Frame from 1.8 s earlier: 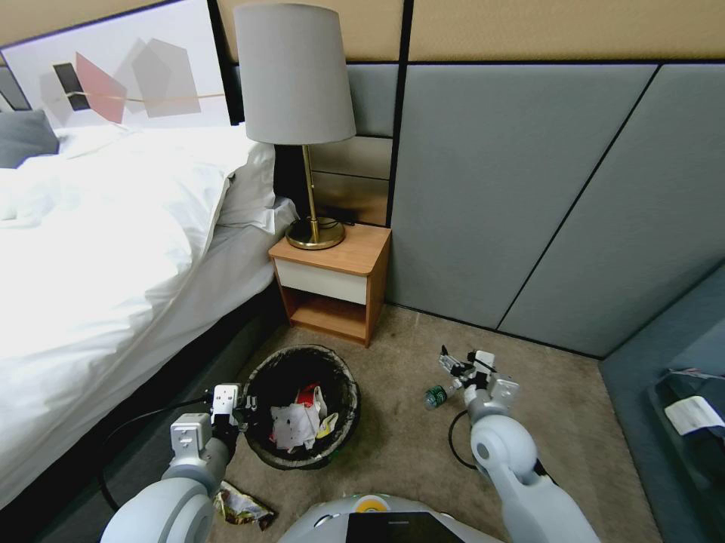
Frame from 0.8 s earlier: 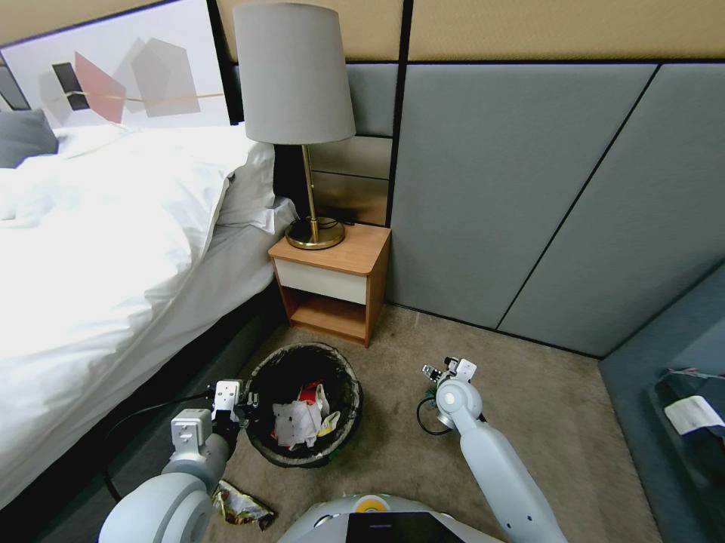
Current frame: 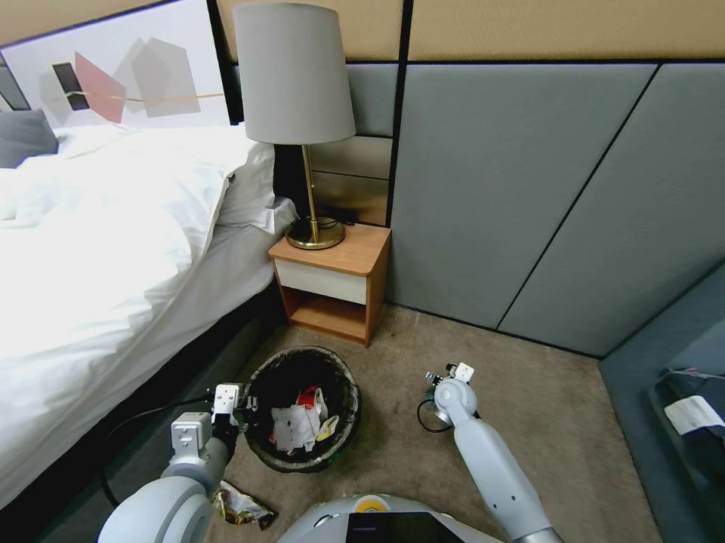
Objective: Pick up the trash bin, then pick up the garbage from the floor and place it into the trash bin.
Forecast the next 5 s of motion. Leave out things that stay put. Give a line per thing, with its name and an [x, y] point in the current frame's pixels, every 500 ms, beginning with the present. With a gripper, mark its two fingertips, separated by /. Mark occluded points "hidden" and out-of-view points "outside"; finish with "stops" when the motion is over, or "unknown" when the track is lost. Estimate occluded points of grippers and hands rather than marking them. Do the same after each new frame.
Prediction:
plastic bottle with green label: [442, 394] [442, 394] [442, 394] hidden hidden hidden hidden hidden [464, 334] [430, 297] [371, 303]
robot's right gripper: [457, 392]/[431, 375] [456, 393]/[430, 377] [458, 396]/[432, 380] [457, 397]/[431, 382] [455, 400]/[429, 385] [455, 401]/[429, 387] [445, 397]/[434, 390] [447, 386]/[442, 383] [467, 336]/[460, 333] [436, 297]/[428, 297] [365, 292]/[357, 296]

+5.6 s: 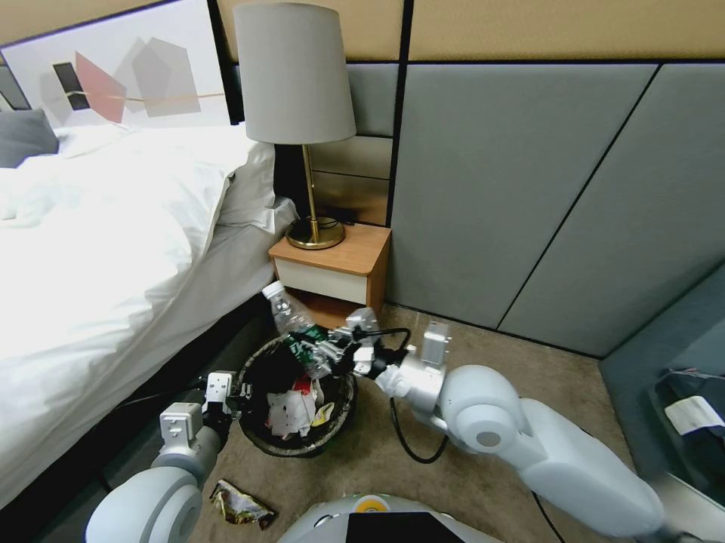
plastic bottle with green label: [299, 331] [298, 346] [296, 352] [293, 356] [293, 369] [297, 397] stops
robot's right gripper: [303, 329]/[295, 334] [300, 348]/[292, 353] [298, 357]/[289, 362] [298, 357]/[290, 363] [301, 358]/[283, 372] [313, 342]/[275, 368] [322, 319]/[281, 345] [382, 270]/[342, 288] [493, 262]/[446, 268] [524, 321]/[473, 325] [528, 334]/[476, 337]

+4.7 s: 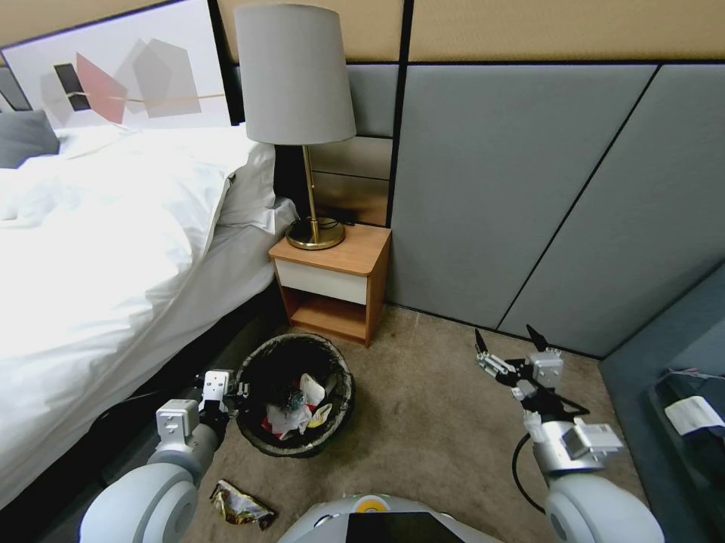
brown paper bag: hidden hidden [344, 416] [361, 415] [383, 415] [403, 419] [411, 421] [419, 424] [427, 426] stops
robot's right gripper: [526, 331]/[474, 335] [532, 334]/[479, 336] [530, 338]/[477, 339] [527, 340]/[474, 339] [525, 340]/[473, 339] [523, 341]/[472, 340] [521, 343]/[469, 342] [507, 368]/[462, 362] [468, 389]/[433, 377] [451, 404]/[420, 389] [450, 408]/[420, 392]

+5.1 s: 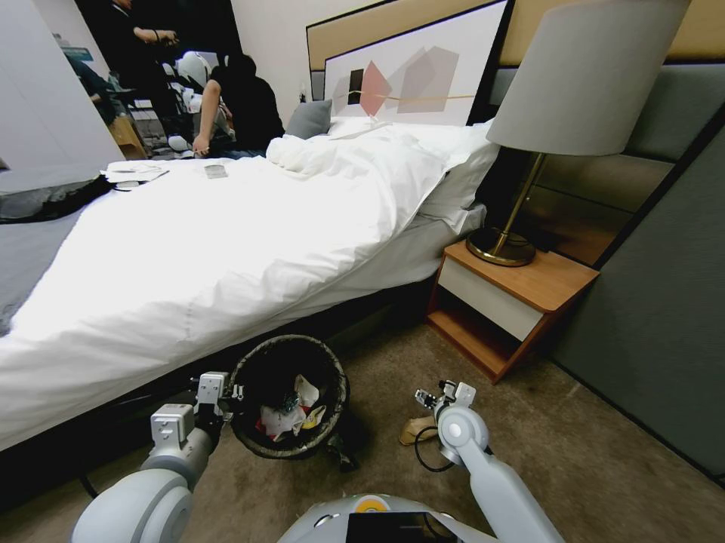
brown paper bag: [427, 426] [427, 426] [427, 426] [427, 426] [428, 428] [430, 433] [433, 437] [434, 437] [433, 434] [441, 375] [425, 333]
robot's right gripper: [448, 408]/[419, 392] [449, 413]/[420, 395] [451, 418]/[422, 400] [450, 420]/[422, 402] [452, 426]/[424, 408] [453, 430]/[426, 412] [450, 430]/[428, 415] [442, 423]/[436, 419] [441, 421]/[441, 421] [454, 374]/[454, 374] [432, 307]/[432, 307]

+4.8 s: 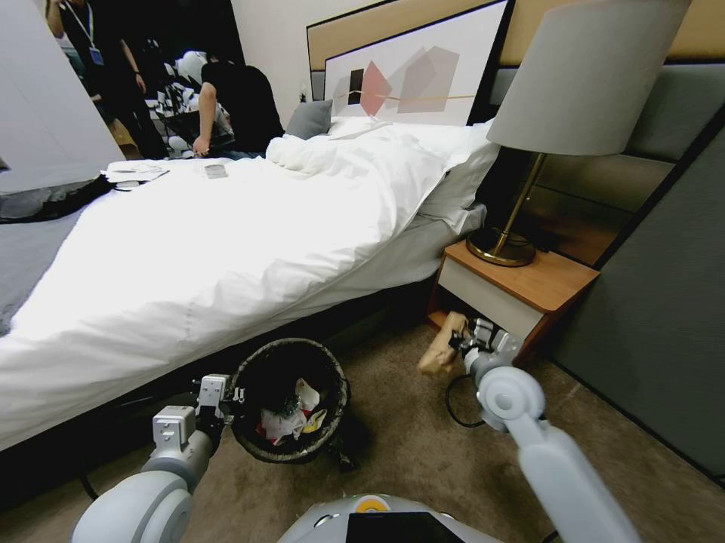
brown paper bag: [443, 344] [398, 318] [342, 324] [296, 351] [292, 369] [297, 384] [304, 389] [311, 392] stops
robot's right gripper: [452, 331]/[452, 331] [400, 292]/[400, 292] [339, 294]/[339, 294] [286, 326]/[286, 327] [275, 354]/[274, 354] [288, 365]/[287, 366] [304, 361]/[282, 384] [315, 349]/[278, 390] [336, 319]/[298, 354] [389, 256]/[348, 278] [519, 269]/[470, 277]

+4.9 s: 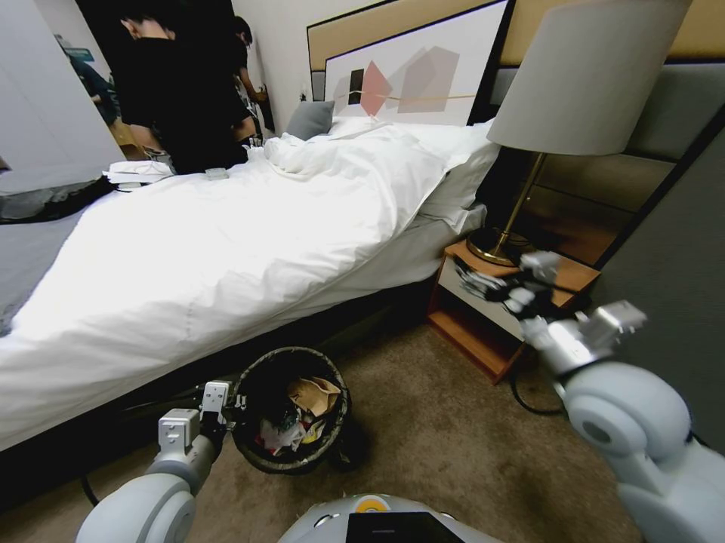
robot's right gripper: [504, 250]/[456, 260] [523, 319]/[472, 324] [533, 325]/[479, 327] [538, 326]/[483, 326] [538, 325]/[484, 325] [537, 324]/[482, 324] stops

